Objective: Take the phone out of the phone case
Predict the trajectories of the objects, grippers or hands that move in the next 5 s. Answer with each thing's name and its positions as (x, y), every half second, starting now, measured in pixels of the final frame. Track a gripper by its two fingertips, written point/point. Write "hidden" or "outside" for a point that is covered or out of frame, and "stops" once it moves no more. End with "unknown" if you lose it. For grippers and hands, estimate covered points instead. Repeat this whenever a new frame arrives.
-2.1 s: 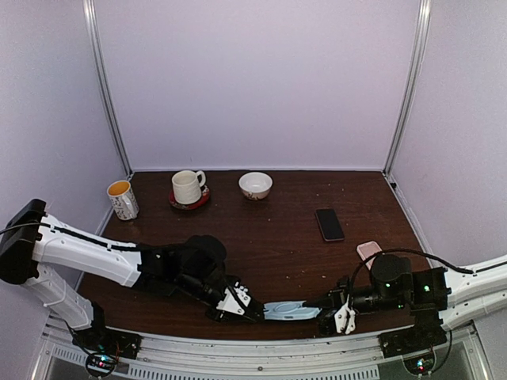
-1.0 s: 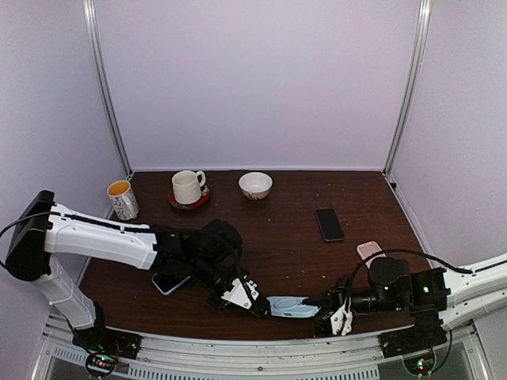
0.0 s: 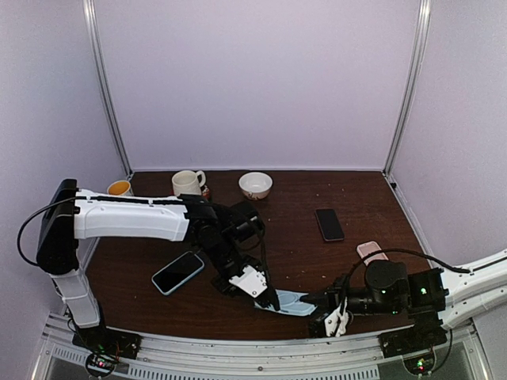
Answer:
light blue phone case: (287, 302) (285, 304) (282, 310) (280, 292) (297, 232) (320, 168) (329, 163) (303, 168) (285, 165) (285, 158) (286, 156)
silver-white phone: (286, 306) (284, 307) (282, 314) (280, 295) (296, 234) (317, 171) (328, 162) (303, 165) (285, 163) (285, 156) (286, 153)
robot's left gripper: (257, 300)/(253, 303) (255, 295)/(253, 297) (257, 286)/(248, 294) (237, 269)/(227, 292) (212, 209)/(223, 253) (201, 187)/(222, 225) (205, 181)/(220, 192) (224, 170)/(230, 166) (229, 167)/(232, 162) (227, 163)/(229, 158) (230, 161)/(230, 157)
robot's right gripper: (302, 305)/(301, 303) (301, 309)/(300, 306) (300, 314)/(299, 311) (298, 298)/(298, 296) (305, 253)/(307, 250) (335, 181)/(337, 180) (344, 175)/(344, 176) (316, 177)/(316, 179) (306, 175)/(305, 177) (305, 168)/(304, 170) (307, 167)/(306, 169)

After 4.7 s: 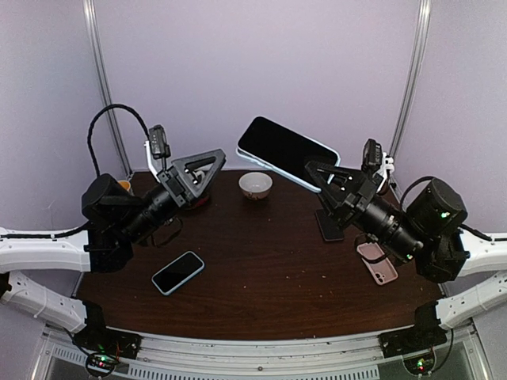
light blue phone case: (288, 156) (285, 155) (281, 148) (276, 137) (268, 135) (261, 138) (261, 138) (264, 139) (271, 160) (281, 194) (289, 217)
silver-white phone: (288, 154) (285, 153) (281, 146) (275, 135) (268, 133) (260, 135) (259, 135) (263, 137) (269, 159) (280, 193) (287, 220)
robot's left gripper: (222, 158)/(222, 153) (233, 161)/(233, 158) (232, 156)/(231, 153) (228, 151)/(225, 149) (228, 151)/(224, 151) (239, 156)/(235, 157) (242, 157)/(239, 157) (246, 160)/(246, 159) (247, 181)/(251, 180) (221, 209)/(233, 217) (205, 216)/(212, 241)
robot's right gripper: (308, 167)/(307, 169) (304, 166)/(304, 168) (301, 160)/(301, 161) (296, 148)/(296, 149) (290, 147)/(290, 148) (280, 150)/(280, 151) (279, 150)/(279, 151) (280, 150)/(280, 152) (282, 173)/(282, 174) (297, 200)/(298, 200) (307, 230)/(309, 228)

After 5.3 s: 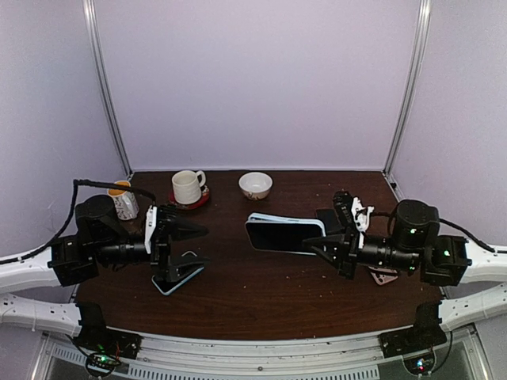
light blue phone case: (287, 233) (278, 256) (274, 262) (271, 264) (267, 254) (264, 244) (263, 245) (261, 251) (256, 258) (251, 261) (250, 267)
silver-white phone: (284, 237) (278, 262) (274, 269) (270, 272) (266, 263) (262, 254) (262, 254) (261, 258) (256, 264) (251, 267) (250, 272)
robot's left gripper: (208, 231)/(211, 260) (214, 255)/(212, 276) (220, 265)/(217, 283) (229, 268)/(225, 288) (245, 261)/(237, 296) (257, 248)/(253, 284) (243, 252)/(241, 271) (240, 255)/(239, 261) (233, 261)/(232, 266) (229, 261)/(228, 265) (230, 268)/(229, 271)
robot's right gripper: (305, 241)/(306, 239) (300, 263)/(300, 260) (298, 267)/(298, 263) (295, 273)/(295, 269) (290, 267)/(290, 263) (286, 255)/(286, 252) (286, 257)/(286, 253) (287, 258)/(287, 254) (308, 279)/(305, 240) (313, 286)/(310, 249) (301, 298)/(291, 258)

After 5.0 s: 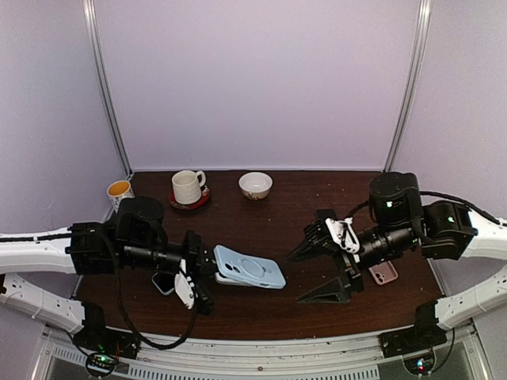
light blue phone case: (250, 268) (253, 275) (254, 275) (252, 274) (251, 274) (249, 275) (248, 273) (254, 263) (274, 238) (293, 222) (299, 225)
silver-white phone: (250, 272) (252, 278) (253, 277) (252, 276) (251, 276) (249, 276) (248, 276) (245, 272) (242, 266) stops
robot's left gripper: (232, 267)/(230, 270) (239, 282)/(238, 283) (239, 273)/(237, 274) (236, 272)/(235, 273) (234, 273)/(232, 275) (233, 272)/(231, 273) (232, 272)/(230, 273) (230, 270)/(229, 271) (228, 265)/(227, 266) stops
robot's right gripper: (297, 300)/(287, 261) (271, 302)/(261, 259) (246, 297)/(243, 254) (238, 294)/(238, 253) (234, 291)/(233, 255) (233, 288)/(232, 256) (233, 287)/(232, 255) (234, 275)/(238, 245) (257, 234)/(273, 212) (277, 202)/(299, 194) (290, 212)/(311, 210)

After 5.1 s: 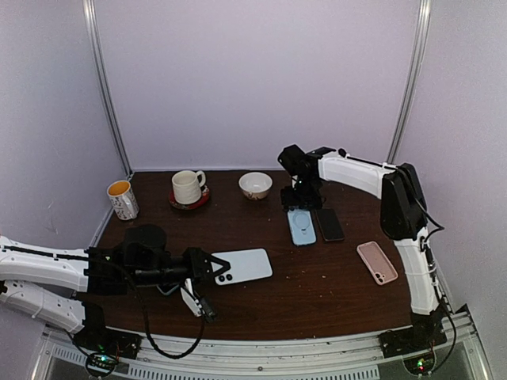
silver-white phone: (242, 266) (242, 266) (241, 267) (241, 268) (242, 273) (242, 274) (241, 274) (241, 275) (263, 271) (296, 263) (323, 259)
robot's left gripper: (228, 265)/(226, 266) (228, 265)/(226, 267) (227, 267)/(226, 268) (227, 268)/(226, 269) (230, 273)/(228, 274) (230, 273)/(228, 274) (229, 271)/(228, 272) (229, 273)/(228, 274) (234, 258)/(229, 267) (236, 233)/(233, 256) (207, 190)/(228, 232)
robot's right gripper: (290, 209)/(311, 208) (289, 206)/(317, 204) (294, 189)/(320, 176) (295, 265)/(292, 222) (263, 287)/(254, 246) (249, 290)/(244, 253) (246, 290)/(242, 257) (246, 290)/(243, 261) (263, 286)/(264, 256) (295, 276)/(305, 250) (315, 270)/(333, 253)

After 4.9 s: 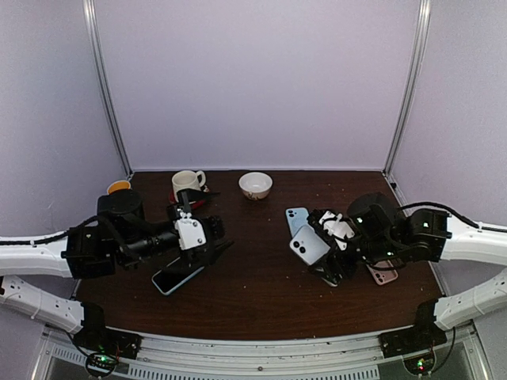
silver-white phone: (318, 255) (333, 268) (338, 273) stops
black-screened phone in blue case: (178, 273) (178, 273) (178, 273) (178, 273) (178, 273) (178, 273) (178, 273) (180, 274) (191, 277) (198, 273) (198, 272)
robot's left gripper: (219, 194)/(232, 241) (187, 217)/(217, 241) (167, 250)/(197, 265) (162, 257)/(191, 268) (167, 259)/(195, 271) (164, 256)/(192, 267) (156, 256)/(182, 258) (164, 272)/(188, 268) (176, 292)/(201, 288) (194, 285)/(221, 283) (151, 260)/(180, 261)
robot's right gripper: (310, 268)/(326, 248) (323, 274)/(345, 264) (328, 278)/(350, 273) (328, 279)/(350, 275) (328, 279)/(351, 275) (328, 279)/(353, 274) (333, 262)/(360, 258) (346, 255)/(374, 251) (348, 257)/(376, 254) (337, 261)/(364, 256) (275, 259)/(299, 240)

